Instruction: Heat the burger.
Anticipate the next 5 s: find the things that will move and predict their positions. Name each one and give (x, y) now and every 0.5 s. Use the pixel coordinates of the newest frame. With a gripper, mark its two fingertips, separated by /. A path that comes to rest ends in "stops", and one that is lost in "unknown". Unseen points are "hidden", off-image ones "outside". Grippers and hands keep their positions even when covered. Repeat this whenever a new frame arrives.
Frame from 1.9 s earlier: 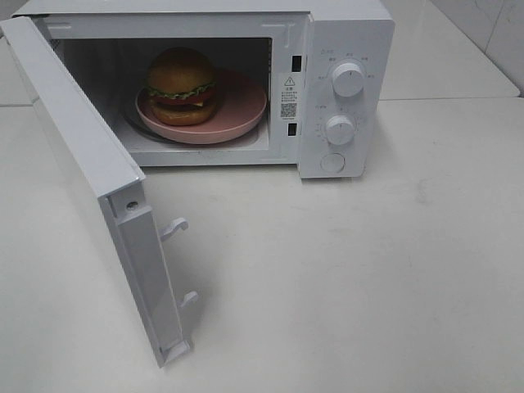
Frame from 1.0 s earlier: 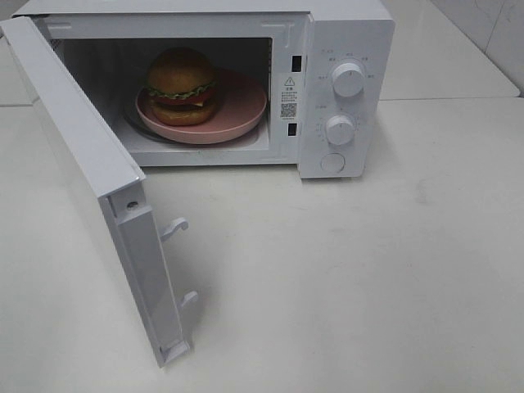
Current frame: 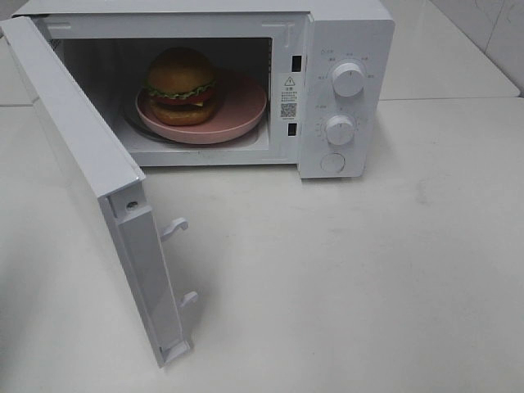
white microwave door: (94, 184) (94, 184) (94, 184) (96, 184) (109, 177) (157, 144) (170, 121) (174, 105) stops
left gripper: outside outside outside (14, 130)/(18, 135) (64, 145)/(68, 150) (105, 103)/(110, 108) (158, 85)/(165, 88) (207, 76)/(215, 77) (229, 69)/(237, 70) (278, 111)/(286, 114) (353, 151)/(359, 156)

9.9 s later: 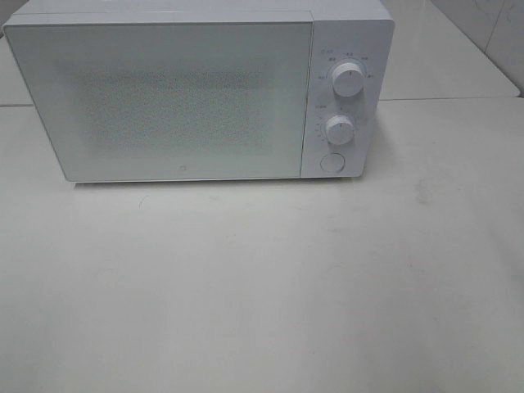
right gripper: outside (499, 77)/(501, 69) (462, 47)/(466, 40) (453, 88)/(457, 80) (380, 123)/(386, 118) (332, 151)/(338, 147) (319, 154)/(330, 151) (318, 144)/(344, 142) (316, 131)/(359, 130) (318, 123)/(362, 123) (320, 125)/(359, 125)

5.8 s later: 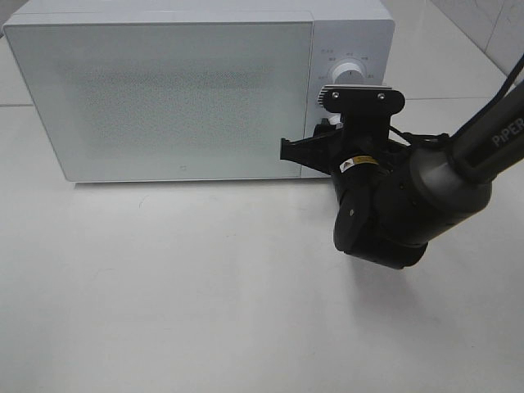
right gripper: (323, 129)/(354, 129) (326, 124)/(352, 134) (330, 121)/(349, 139) (335, 118)/(344, 143) (339, 117)/(340, 144) (341, 117)/(338, 144) (343, 118)/(335, 144) (343, 118)/(335, 144) (343, 118)/(335, 144) (342, 115)/(334, 147) (341, 115)/(339, 157)

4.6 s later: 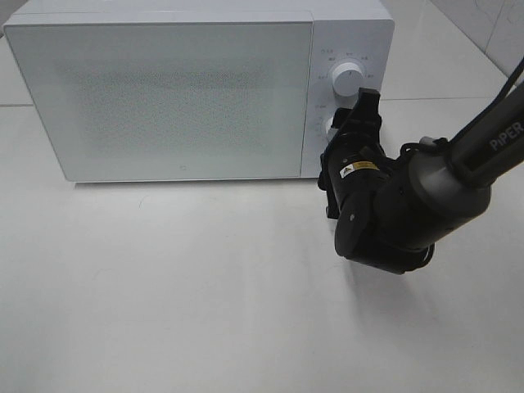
right gripper: (342, 115)/(334, 147) (341, 115)/(341, 159) (316, 138)/(328, 160) (334, 202)/(339, 194) (381, 262)/(387, 254) outside outside outside outside outside outside

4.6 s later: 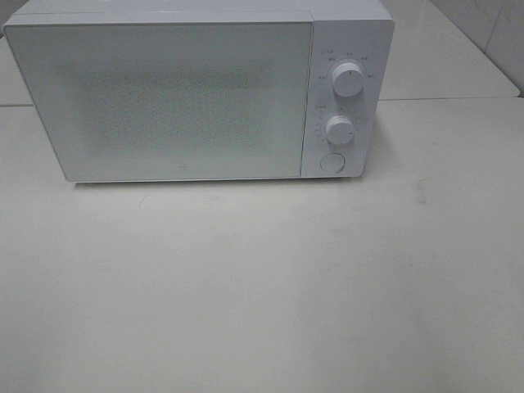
right gripper: outside outside (483, 66)/(487, 58) (465, 103)/(469, 95) (421, 151)/(426, 145) (375, 182)/(380, 177) (351, 180)/(357, 175) (346, 180)/(351, 174) (360, 180)/(362, 174) (353, 178)/(354, 172) (340, 175)/(341, 169)

